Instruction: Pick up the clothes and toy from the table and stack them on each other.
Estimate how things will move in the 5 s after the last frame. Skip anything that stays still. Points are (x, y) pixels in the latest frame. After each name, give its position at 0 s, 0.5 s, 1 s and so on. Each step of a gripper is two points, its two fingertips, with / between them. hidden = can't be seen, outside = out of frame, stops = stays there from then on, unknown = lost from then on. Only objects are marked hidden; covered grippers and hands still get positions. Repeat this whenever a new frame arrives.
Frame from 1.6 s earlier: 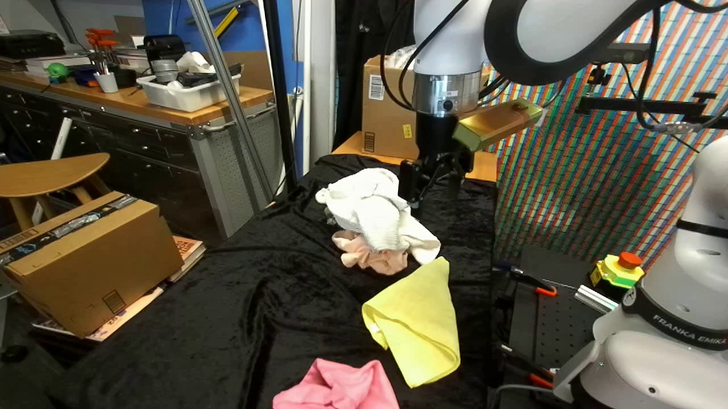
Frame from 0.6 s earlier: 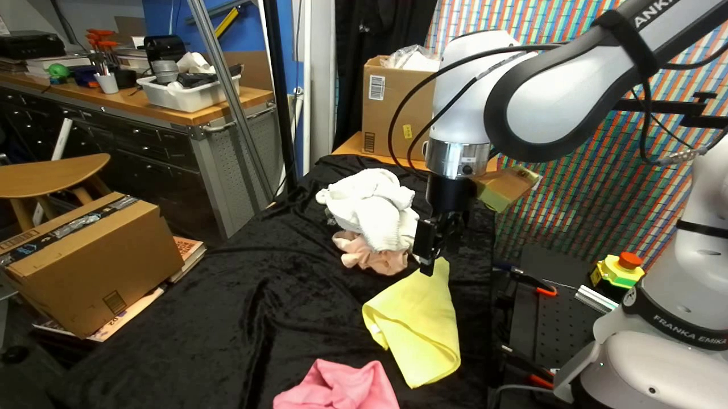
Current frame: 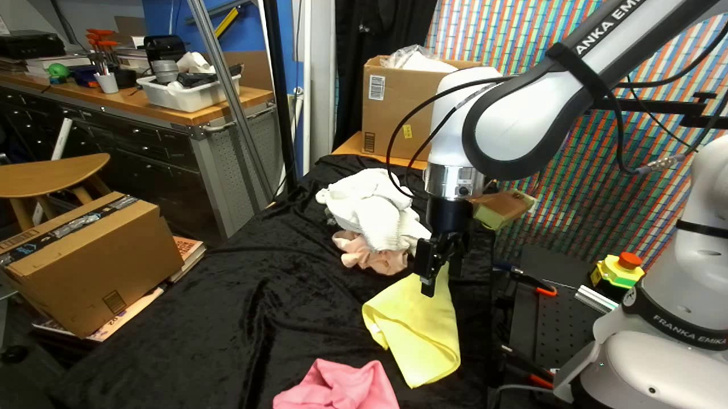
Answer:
yellow cloth: (415, 323) (414, 323) (413, 322) (412, 319) (412, 319) (410, 318) (408, 315) (403, 299) (398, 284) (398, 270) (399, 258)
gripper: (453, 275)/(429, 294) (448, 283)/(424, 300) (431, 277)/(409, 293) (423, 276)/(400, 293) (425, 281)/(401, 299) (419, 280)/(396, 295) (406, 285)/(397, 291) (397, 279)/(394, 281) (387, 254)/(385, 256) (382, 229)/(380, 231) (388, 222)/(385, 224)

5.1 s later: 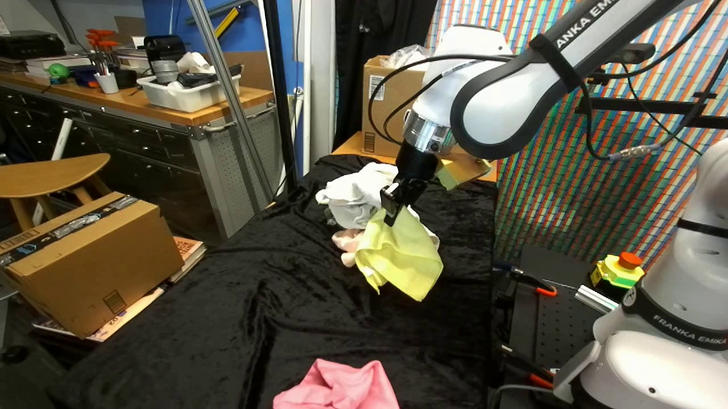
gripper: (391, 221)/(388, 223) (396, 223)/(392, 225) (394, 225)/(387, 228) (414, 212)/(390, 224) (435, 202)/(409, 221) (421, 233)/(404, 269) (383, 273)/(371, 322) (374, 307)/(360, 364) (366, 336)/(350, 404) (366, 372)/outside outside

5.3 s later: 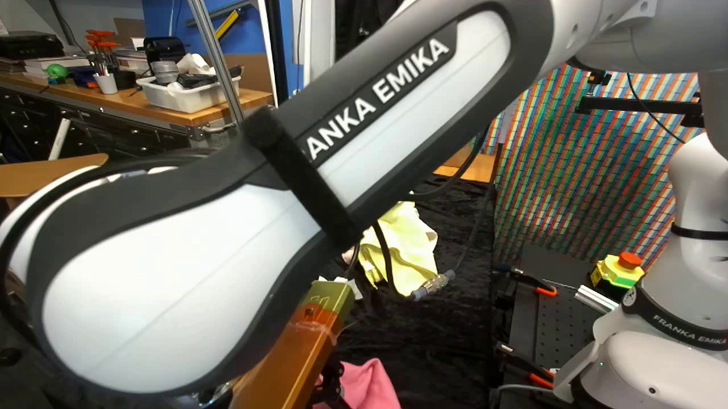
bright pink cloth: (339, 394) (342, 391) (342, 390) (345, 392) (346, 395) (340, 380) (326, 336) (313, 293) (332, 252) (358, 229) (365, 242)
gripper: outside (335, 388)/outside (332, 388)/outside (335, 399)/outside outside (323, 406)/outside (299, 339)/(294, 345) (307, 249)/(302, 252) (336, 192)/(332, 194) (366, 195)/(362, 197) (374, 211)/(370, 213)

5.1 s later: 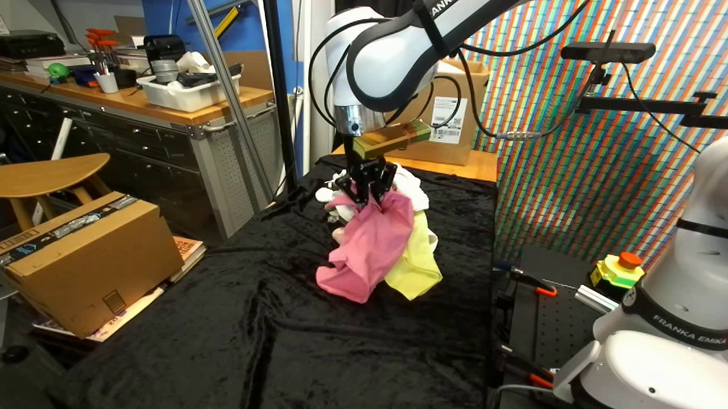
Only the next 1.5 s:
gripper: (377, 211)/(368, 215) (389, 194)/(361, 206) (415, 158)/(382, 172) (470, 130)/(456, 145)

